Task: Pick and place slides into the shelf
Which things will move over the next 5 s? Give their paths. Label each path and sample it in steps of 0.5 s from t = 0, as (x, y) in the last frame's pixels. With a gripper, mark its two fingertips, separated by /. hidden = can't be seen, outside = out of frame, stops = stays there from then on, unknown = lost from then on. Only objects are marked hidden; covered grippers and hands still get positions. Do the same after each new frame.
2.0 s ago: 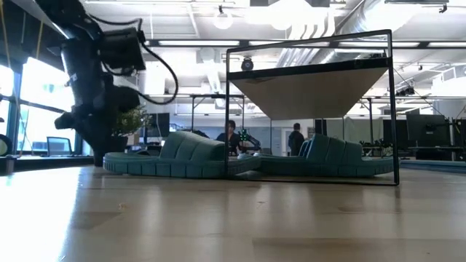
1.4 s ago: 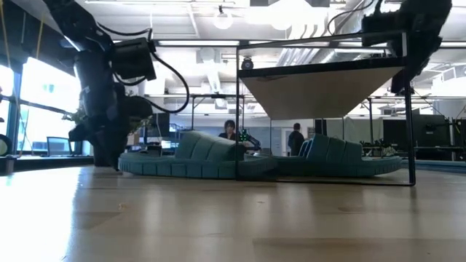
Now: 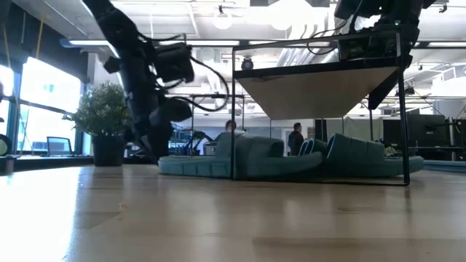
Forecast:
teal slide sandal: (242, 160) (282, 159) (304, 159) (321, 159) (326, 159) (328, 159) (329, 159) (329, 159) (336, 159) stops
teal slide sandal: (348, 159) (348, 159) (348, 159) (348, 159) (343, 159) (337, 159) (333, 159) stops
black-framed wooden shelf: (317, 100) (317, 100) (318, 100) (323, 100) (328, 100) (332, 100) (335, 100) (335, 100) (343, 100) stops
robot's left gripper: (166, 170)/(166, 170) (201, 160)/(201, 160) (210, 163)/(210, 163) (227, 159)/(227, 159) (227, 164)/(227, 164) (228, 164)/(228, 164) (228, 164)/(228, 164) (228, 164)/(228, 164) (232, 162)/(232, 162) stops
robot's right gripper: (369, 111)/(369, 111) (369, 111)/(369, 111) (369, 111)/(369, 111) (371, 111)/(371, 111) (385, 111)/(385, 111) (433, 115)/(433, 115) (421, 148)/(421, 148) (423, 161)/(423, 161) (412, 159)/(412, 159) (432, 162)/(432, 162) (418, 172)/(418, 172)

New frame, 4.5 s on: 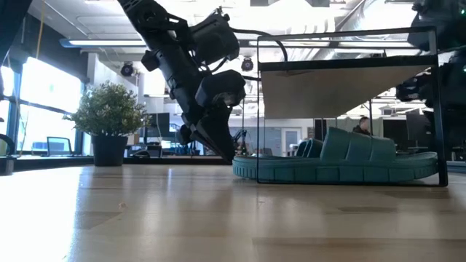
robot's right gripper: (432, 162)/(432, 162) (418, 172)/(418, 172) (410, 175)/(410, 175) (416, 177)/(416, 177) (460, 128)/(460, 128) (465, 142)/(465, 142) (450, 157)/(450, 157) (435, 154)/(435, 154) (452, 137)/(452, 137) outside (443, 174)/(443, 174)

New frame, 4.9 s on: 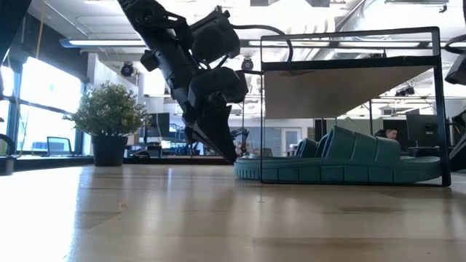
robot's left gripper: (234, 162)/(234, 162) (235, 161)/(235, 161) (235, 161)/(235, 161) (239, 158)/(239, 158) (246, 153)/(246, 153) (244, 155)/(244, 155) (244, 155)/(244, 155) (239, 157)/(239, 157) (216, 138)/(216, 138) (222, 145)/(222, 145) (231, 157)/(231, 157)
robot's right gripper: (447, 174)/(447, 174) (439, 171)/(439, 171) (453, 168)/(453, 168) (465, 111)/(465, 111) (441, 80)/(441, 80) (414, 84)/(414, 84) (400, 87)/(400, 87) stops

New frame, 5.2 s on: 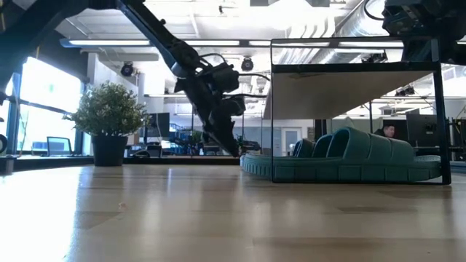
robot's left gripper: (236, 156)/(236, 156) (241, 153)/(241, 153) (233, 166)/(233, 166) (237, 164)/(237, 164) (238, 164)/(238, 164) (229, 157)/(229, 157) (237, 158)/(237, 158) (234, 157)/(234, 157) (235, 165)/(235, 165) (239, 163)/(239, 163) (240, 163)/(240, 163)
robot's right gripper: (398, 87)/(398, 87) (398, 87)/(398, 87) (398, 87)/(398, 87) (397, 87)/(397, 87) (397, 87)/(397, 87) (397, 87)/(397, 87) (398, 87)/(398, 87) (397, 87)/(397, 87) (397, 87)/(397, 87) (397, 87)/(397, 87) (410, 92)/(410, 92)

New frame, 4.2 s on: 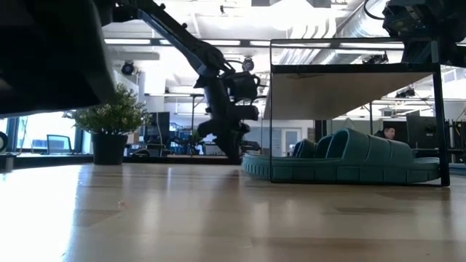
robot's left gripper: (237, 164)/(237, 164) (240, 163)/(240, 163) (240, 163)/(240, 163) (238, 163)/(238, 163) (237, 163)/(237, 163) (238, 163)/(238, 163) (238, 163)/(238, 163) (229, 163)/(229, 163) (220, 157)/(220, 157) (216, 137)/(216, 137) (214, 82)/(214, 82)
robot's right gripper: (397, 87)/(397, 87) (396, 86)/(396, 86) (439, 98)/(439, 98) (426, 151)/(426, 151) (419, 173)/(419, 173) (396, 167)/(396, 167) (394, 166)/(394, 166) (398, 166)/(398, 166) (393, 128)/(393, 128) (391, 91)/(391, 91) (399, 45)/(399, 45)

